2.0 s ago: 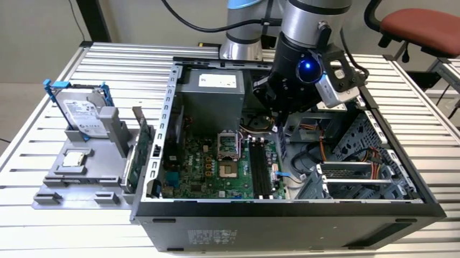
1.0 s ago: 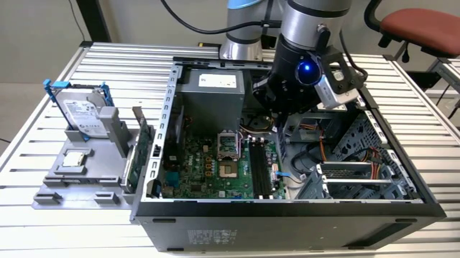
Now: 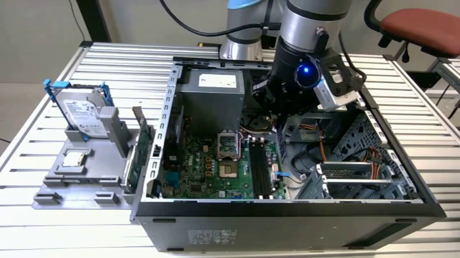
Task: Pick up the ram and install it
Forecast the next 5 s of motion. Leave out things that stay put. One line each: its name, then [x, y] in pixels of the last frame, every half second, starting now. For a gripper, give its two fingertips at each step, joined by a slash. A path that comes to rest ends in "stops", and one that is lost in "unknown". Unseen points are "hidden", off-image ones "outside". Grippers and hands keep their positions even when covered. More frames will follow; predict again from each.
RAM stick: [281, 144] [280, 146] [279, 148] [277, 150] [277, 153] [275, 155] [274, 158] [273, 160] [272, 162] [272, 165] [271, 167]
gripper: [278, 126]/[278, 126] [278, 128]/[278, 128] [277, 130]/[277, 130] [276, 133]/[276, 133] [275, 136]/[275, 136] [274, 138]/[274, 138] [273, 141]/[273, 141] [272, 144]/[272, 144] [271, 148]/[271, 148] [270, 152]/[270, 152] [269, 154]/[269, 154]

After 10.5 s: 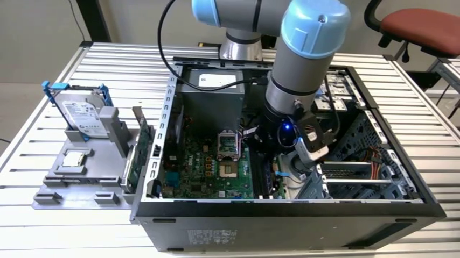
gripper: [286, 157]/[249, 156] [289, 151]/[250, 150] [291, 148]/[251, 146] [270, 150]/[270, 150] stops

